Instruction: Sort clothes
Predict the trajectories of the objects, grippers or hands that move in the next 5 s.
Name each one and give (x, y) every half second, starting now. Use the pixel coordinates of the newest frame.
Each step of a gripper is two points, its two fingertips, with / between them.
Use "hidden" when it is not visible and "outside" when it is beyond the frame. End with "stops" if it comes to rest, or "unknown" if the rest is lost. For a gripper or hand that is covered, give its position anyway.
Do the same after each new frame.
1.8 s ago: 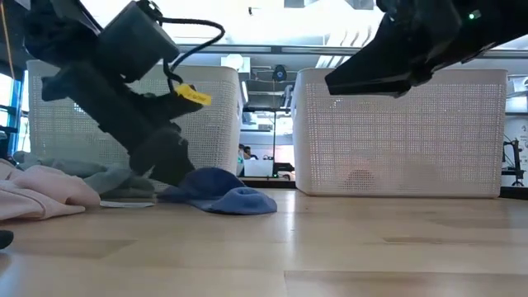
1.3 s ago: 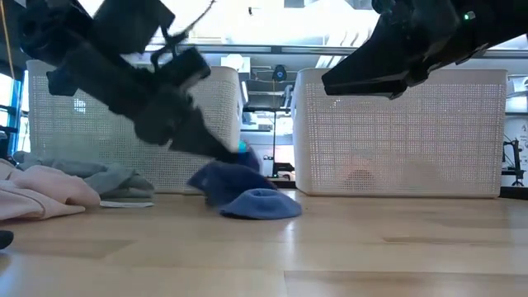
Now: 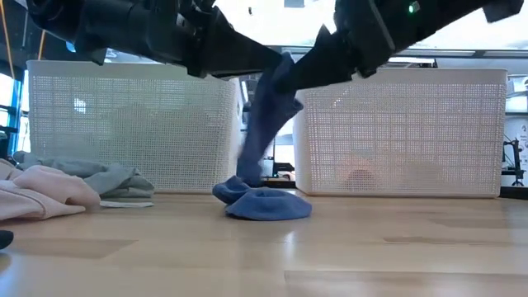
blue sock: (266, 117) (308, 73) (351, 29) hidden hidden hidden hidden hidden hidden hidden hidden
blue sock: (262, 201) (262, 201) (262, 201) (262, 201) (262, 201) (262, 201) (274, 202) (288, 201) (288, 157) (314, 76) (356, 5)
robot's left gripper: (282, 65)/(282, 64) (234, 103)/(232, 102) (234, 106)/(232, 107) (234, 106)/(232, 106) (234, 106)/(232, 106) (234, 119)/(225, 123) (252, 201)/(247, 207) (263, 187)/(263, 187) (275, 157)/(274, 158) (230, 87)/(229, 87) (231, 82)/(230, 82)
robot's right gripper: (278, 86)/(278, 86) outside outside (378, 24)/(387, 21) (368, 39)/(376, 40) (366, 14)/(360, 26) (314, 102)/(310, 106) (292, 185)/(292, 182) (290, 186)/(290, 186) outside (376, 22)/(376, 22)

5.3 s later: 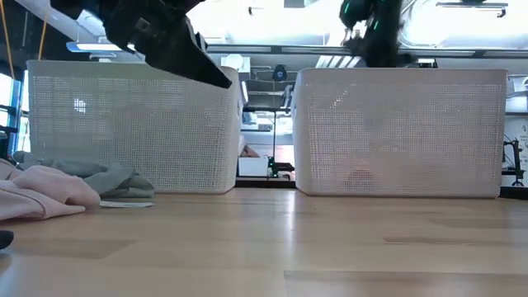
large grey garment: (82, 176) (82, 176) (82, 176) (82, 176) (82, 176) (82, 177) (82, 177) (127, 163) (183, 144) (177, 148) (253, 75)
small grey garment: (114, 188) (114, 188) (114, 188) (114, 188) (114, 188) (114, 188) (114, 188) (170, 189) (241, 191) (241, 191) (300, 187)
robot's left gripper: (229, 85)/(228, 85) (221, 93)/(220, 92) (221, 91)/(220, 91) (222, 85)/(221, 84) (257, 34)/(257, 31) (150, 135)/(150, 136) (100, 188)/(107, 190) (175, 123)/(175, 123) (195, 64)/(195, 64) (197, 58)/(197, 58) (184, 78)/(182, 75)
robot's right gripper: (377, 91)/(377, 91) (375, 157)/(376, 157) (359, 121)/(369, 123) (343, 18)/(351, 27) outside/(334, 9) (308, 48)/(314, 60) (296, 54)/(305, 64) (287, 83)/(285, 95) (229, 94)/(232, 102) (175, 142)/(179, 142) (254, 129)/(254, 129)

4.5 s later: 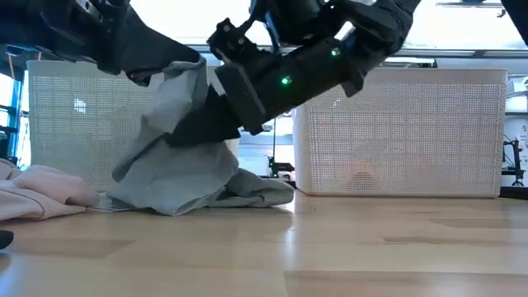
large grey garment: (177, 148) (253, 75) (318, 23) (348, 10) hidden hidden hidden hidden hidden hidden hidden
small grey garment: (241, 191) (300, 187) (335, 186) (335, 187) (335, 187) (335, 187) (335, 187) (332, 188) (323, 165) (328, 66) hidden
robot's left gripper: (197, 58)/(197, 58) (184, 78)/(182, 75) (194, 89)/(195, 87) (197, 94)/(200, 91) (199, 94)/(202, 91) (200, 96)/(202, 91) (199, 99)/(201, 93) stops
robot's right gripper: (175, 142)/(179, 142) (254, 129)/(254, 129) outside (369, 34)/(369, 34) (387, 143)/(390, 142) (373, 85)/(382, 85) (335, 20)/(327, 30) (322, 170)/(319, 166) (334, 220)/(334, 220) (310, 6)/(310, 7) (356, 53)/(356, 53)

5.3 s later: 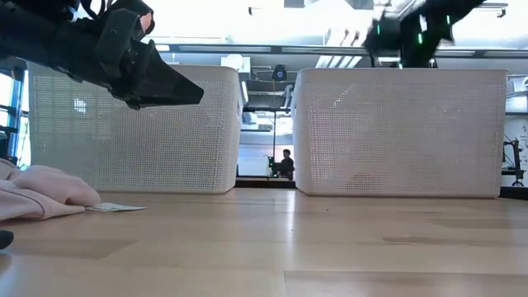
large pink garment: (25, 196) (25, 196) (25, 196) (25, 196) (25, 196) (36, 201) (119, 156) (171, 117) (221, 70) (276, 18) (370, 17)
small pink garment: (56, 186) (56, 186) (56, 186) (56, 186) (56, 186) (71, 188) (186, 175) (241, 184) stops
black garment: (3, 239) (3, 239) (3, 239) (3, 239) (3, 239) (4, 243) (25, 222) (49, 212) (53, 212) stops
robot's left gripper: (200, 100)/(202, 96) (200, 100)/(202, 96) (200, 101)/(202, 96) (199, 99)/(200, 94) (121, 120)/(104, 120) outside (150, 101)/(150, 102) (206, 14)/(206, 14) (199, 21)/(200, 22) (172, 31)/(178, 35) (172, 41)/(179, 44)
robot's right gripper: (378, 130)/(379, 130) (383, 175)/(388, 176) (354, 106)/(363, 109) outside/(305, 8) (255, 14)/(256, 27) (247, 22)/(248, 34) (244, 17)/(246, 29) (200, 60)/(207, 70) (188, 76)/(188, 77) outside outside

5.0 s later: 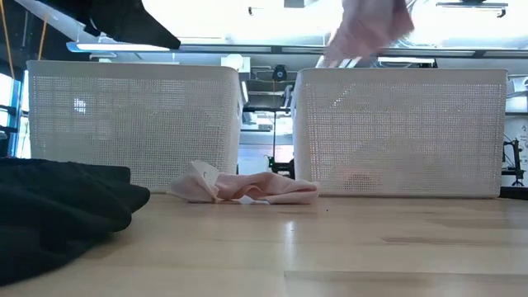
small pink garment: (243, 186) (243, 186) (243, 186) (243, 186) (243, 186) (257, 186) (271, 186) hidden hidden hidden hidden
robot's left gripper: (172, 41)/(179, 44) (179, 53)/(186, 56) (184, 61)/(190, 63) (184, 62)/(190, 64) (180, 64)/(185, 67) stops
robot's right gripper: outside (359, 103)/(360, 103) (359, 115)/(367, 118) (331, 45)/(338, 52) (254, 39)/(251, 49) (219, 177)/(228, 178) (251, 183)/(252, 183) (306, 8)/(307, 8) (351, 31)/(352, 31) (369, 92)/(375, 89) (377, 147)/(383, 143)

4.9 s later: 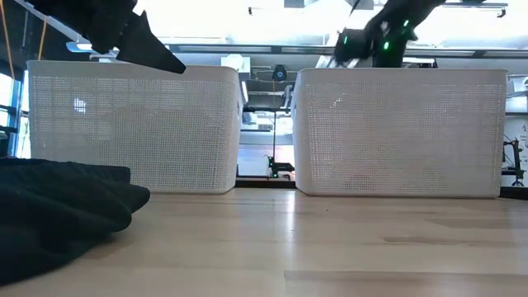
black garment: (53, 213) (53, 213) (53, 213) (53, 213) (75, 184) (131, 112) (187, 39) (180, 33) (157, 59) hidden hidden
robot's left gripper: (180, 66)/(184, 69) (179, 67)/(184, 69) (179, 68)/(184, 69) (162, 18)/(145, 12) (74, 171)/(24, 167) (85, 230)/(76, 232) outside outside (161, 58)/(165, 60) (186, 36)/(192, 33) (159, 37)/(160, 37)
robot's right gripper: (371, 135)/(377, 131) (416, 143)/(420, 137) (353, 68)/(360, 69) (280, 33)/(282, 37) (275, 93)/(276, 91) (279, 94)/(281, 92) (262, 88)/(267, 88) (256, 98)/(260, 97) (254, 95)/(258, 95) (254, 95)/(259, 95) (251, 91)/(256, 91)

